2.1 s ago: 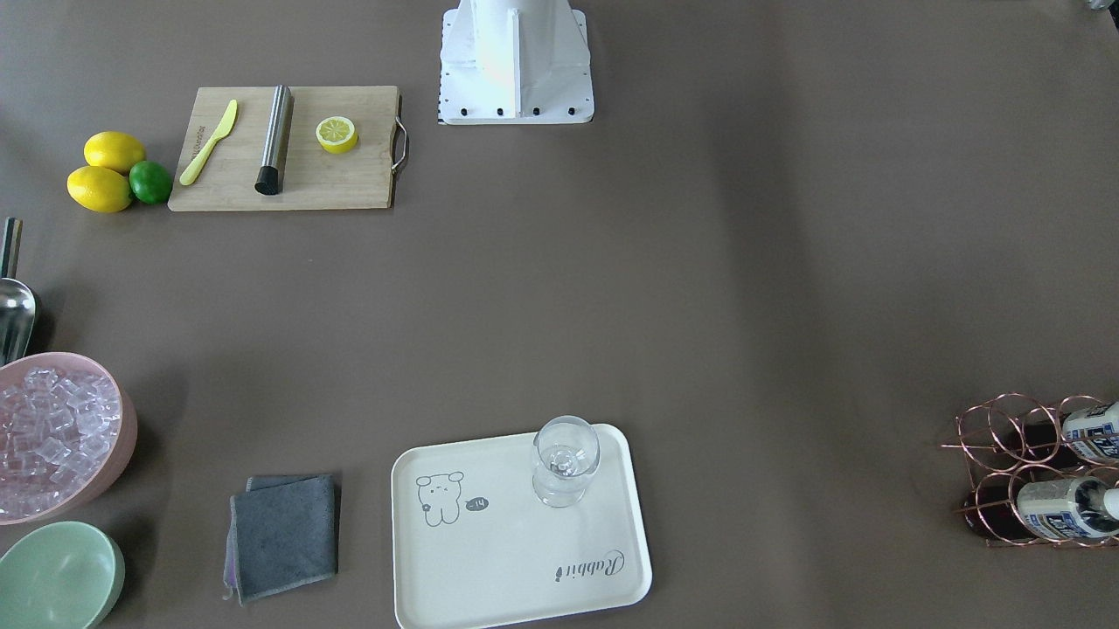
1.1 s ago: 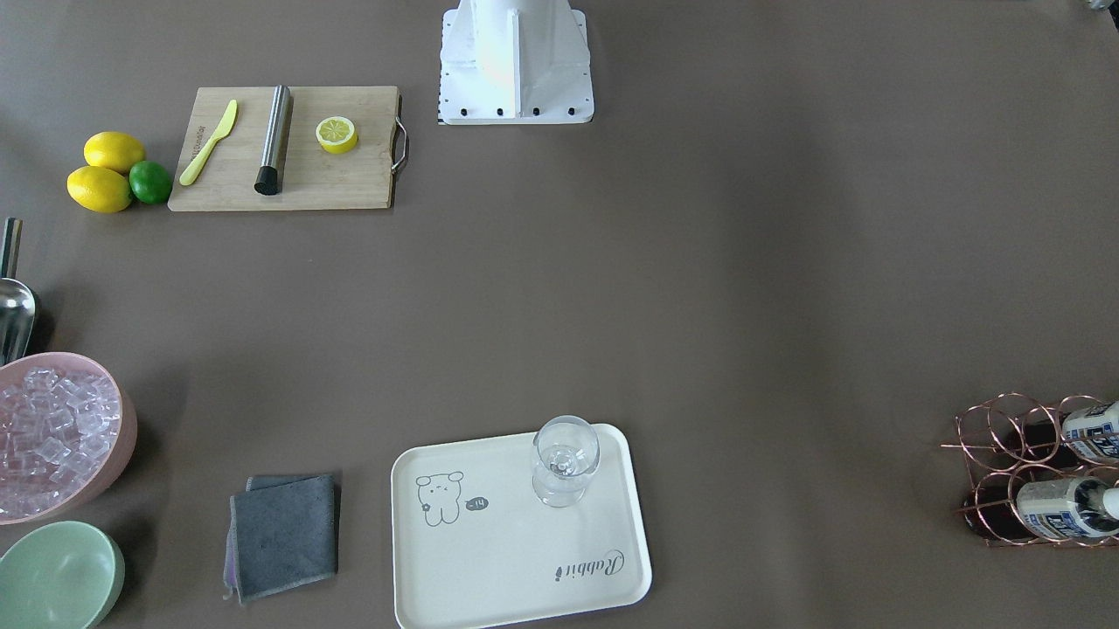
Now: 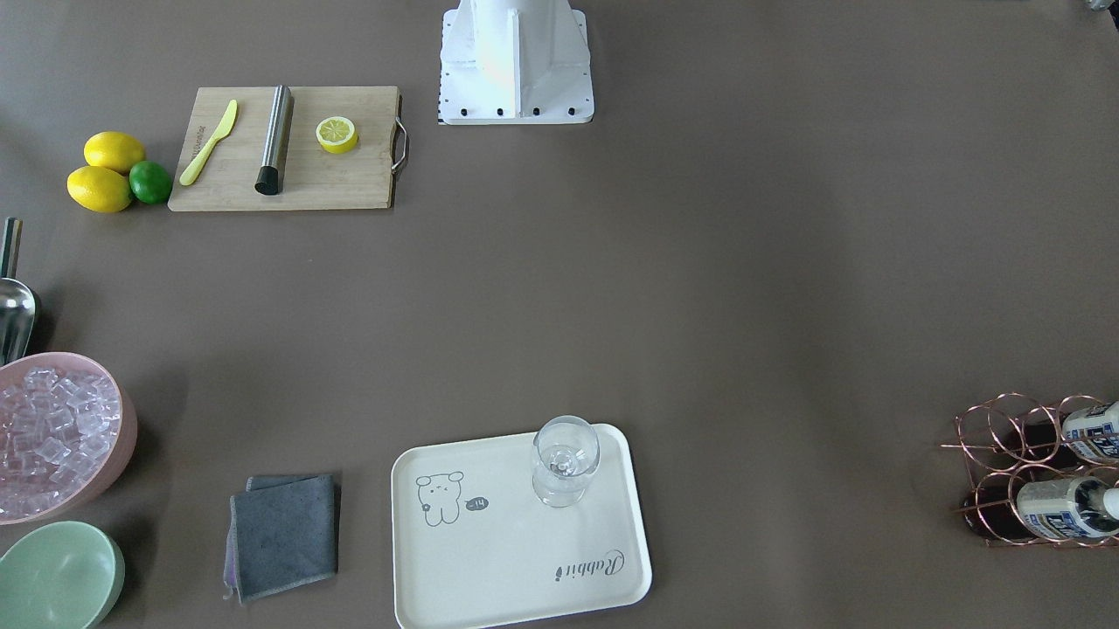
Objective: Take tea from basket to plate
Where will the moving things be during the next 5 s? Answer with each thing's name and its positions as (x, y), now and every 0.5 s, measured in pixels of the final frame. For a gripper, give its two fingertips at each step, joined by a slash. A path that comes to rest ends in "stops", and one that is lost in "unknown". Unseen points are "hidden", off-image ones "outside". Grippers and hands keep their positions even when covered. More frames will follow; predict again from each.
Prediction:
copper wire basket: (1077, 468) (1077, 468) (1077, 468) (1077, 468) (1077, 468) (1077, 468) (1077, 468) (1077, 468) (1075, 464) (1067, 451) (1035, 408)
tea bottle with white cap: (1049, 508) (1049, 508) (1049, 508) (1049, 508) (1049, 508) (1049, 508) (1049, 508) (1049, 508) (1047, 505) (1038, 494) (1001, 453)
tea bottle with white cap: (1091, 435) (1091, 435) (1091, 435) (1091, 435) (1091, 435) (1091, 435) (1091, 435) (1091, 435) (1089, 431) (1081, 417) (1046, 372)

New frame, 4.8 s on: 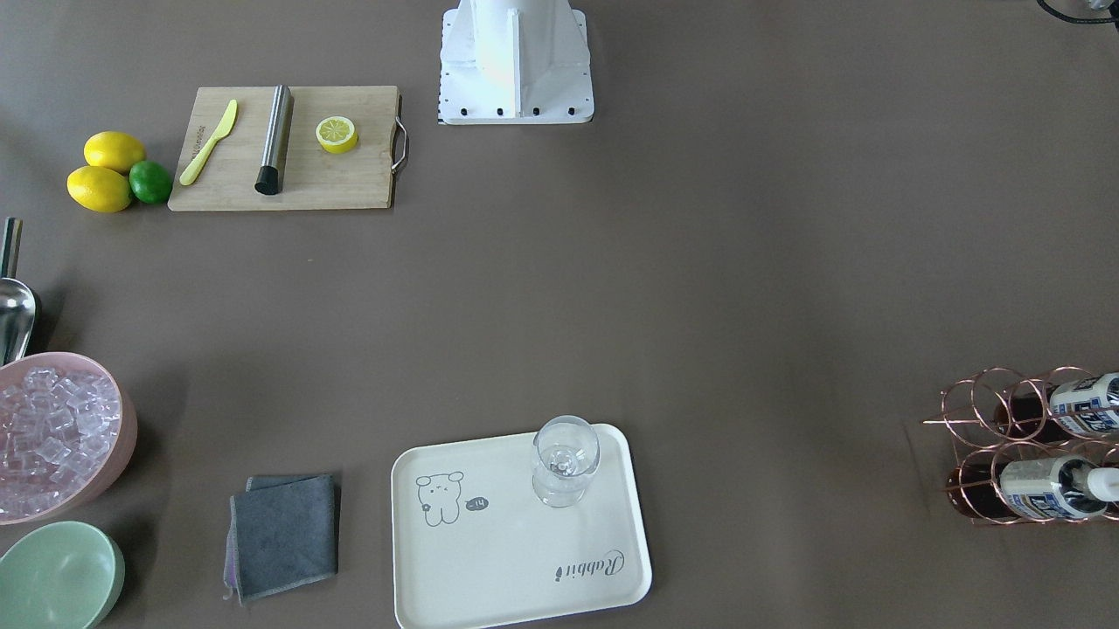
copper wire basket: (1063, 444) (997, 360) (867, 315) (732, 274) (643, 249) (564, 228) (546, 218) (537, 212) (530, 211) (524, 210) (521, 210)
tea bottle with white cap: (1033, 487) (958, 405) (819, 360) (676, 317) (587, 293) (511, 272) (491, 262) (479, 256) (473, 255) (467, 254) (463, 253)
tea bottle with white cap: (1077, 409) (1005, 322) (872, 278) (734, 237) (644, 214) (566, 197) (543, 189) (532, 184) (524, 183) (518, 182) (514, 182)
tea bottle with white cap: hidden (1094, 390) (964, 349) (824, 305) (731, 276) (648, 249) (626, 237) (613, 232) (605, 229) (598, 228) (594, 227)
robot's left gripper: outside outside (996, 199)/(1010, 219) (800, 170)/(809, 189) (668, 160)/(674, 178) (582, 139)/(587, 155) (536, 129)/(541, 145) (525, 126)/(529, 143) stops
robot's right gripper: outside outside outside outside outside (119, 184)/(62, 250) (283, 178)/(239, 243) (366, 170)/(326, 229) (371, 173)/(331, 231) (380, 171)/(340, 228) (417, 171)/(376, 228)

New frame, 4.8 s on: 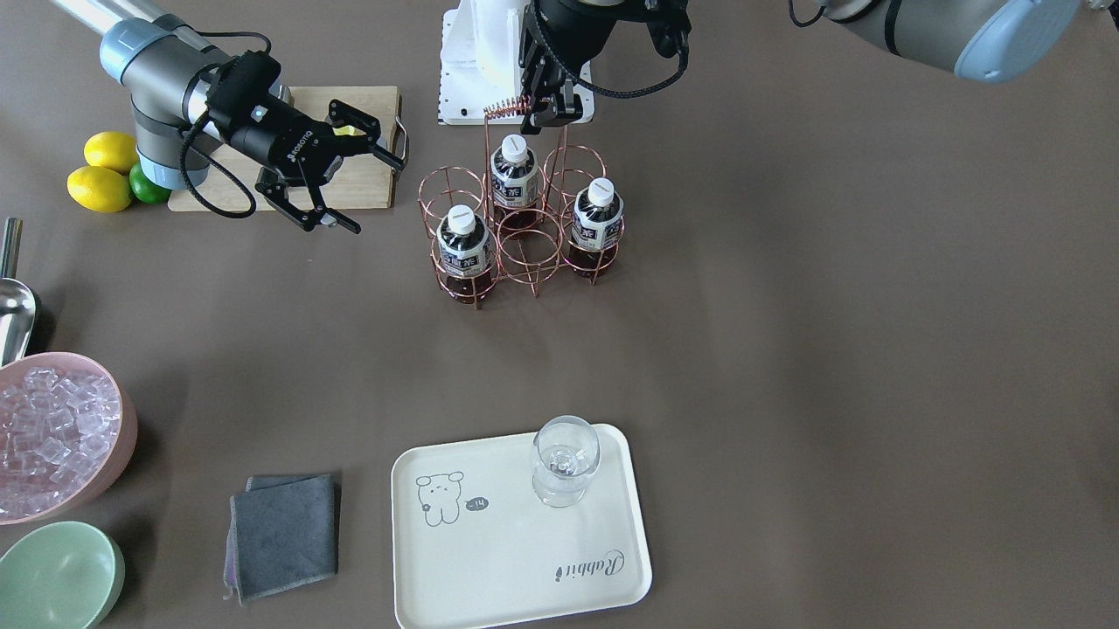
robot's right gripper: (401, 170)/(362, 227) (434, 169)/(392, 226) (462, 169)/(419, 225) (473, 178)/(430, 230) (483, 188)/(444, 232) (478, 199)/(446, 236) (473, 209)/(439, 244) (484, 212)/(454, 243) (485, 216)/(455, 247) (484, 217)/(457, 245) (482, 219)/(465, 237)

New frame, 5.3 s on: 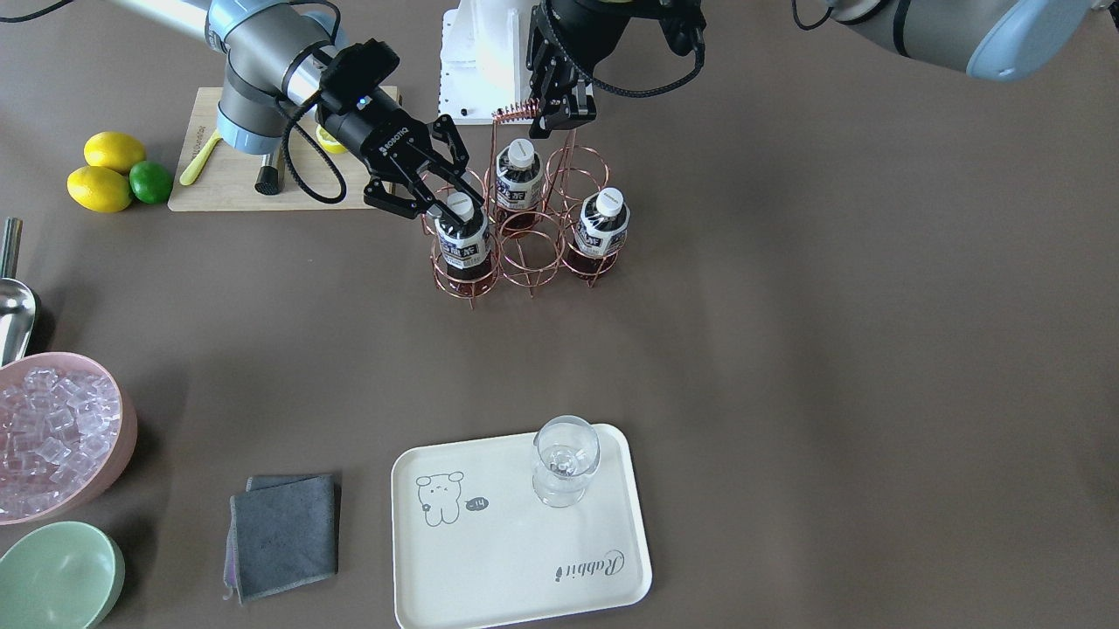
copper wire basket: (523, 210) (524, 200) (530, 216) (535, 234) (541, 252) (664, 275) (786, 297) (902, 321) (948, 362) (993, 403) (1016, 427)
tea bottle with white cap: (463, 241) (462, 207) (432, 203) (401, 201) (371, 200) (375, 286) (380, 372) (386, 452) (403, 463) (420, 474) (429, 483)
tea bottle with white cap: (518, 183) (526, 172) (530, 188) (533, 206) (538, 224) (664, 245) (789, 266) (908, 288) (958, 328) (1008, 367) (1033, 390)
tea bottle with white cap: (598, 232) (600, 231) (608, 241) (616, 253) (625, 264) (753, 296) (880, 327) (1000, 360) (1039, 399) (1079, 439) (1100, 458)
robot's left gripper: (529, 128)/(533, 144) (539, 129)/(544, 145) (541, 129)/(546, 146) (542, 131)/(548, 147) (558, 140)/(564, 156) (646, 138)/(653, 155) (819, 170)/(826, 188) (1031, 237)/(1038, 258) outside outside outside
robot's right gripper: (480, 206)/(463, 224) (479, 172)/(460, 190) (476, 157)/(457, 176) (450, 134)/(428, 154) (382, 156)/(355, 178) (350, 213)/(320, 237) (384, 299)/(352, 323) (397, 448)/(366, 472) (411, 484)/(381, 505) (432, 457)/(404, 475) (426, 464)/(398, 481)

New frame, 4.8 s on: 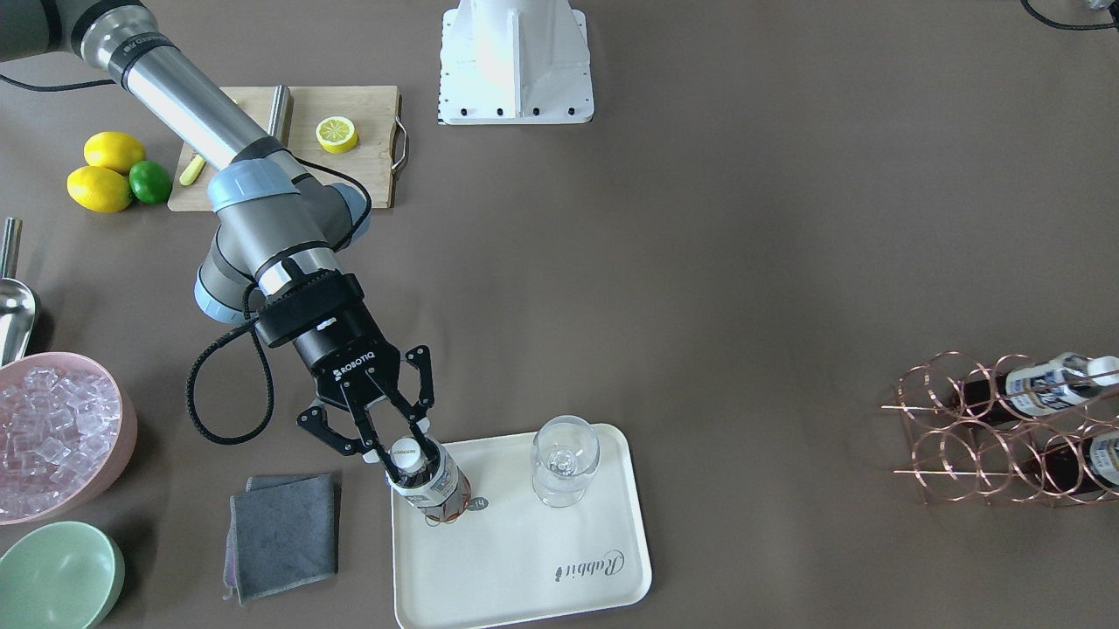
robot's right gripper: (430, 459)/(402, 477) (425, 465)/(397, 482) (446, 443)/(384, 481) (451, 395)/(377, 443) (426, 338)/(360, 385) (318, 295)/(247, 336) (152, 287)/(79, 308) (33, 262)/outside outside outside outside

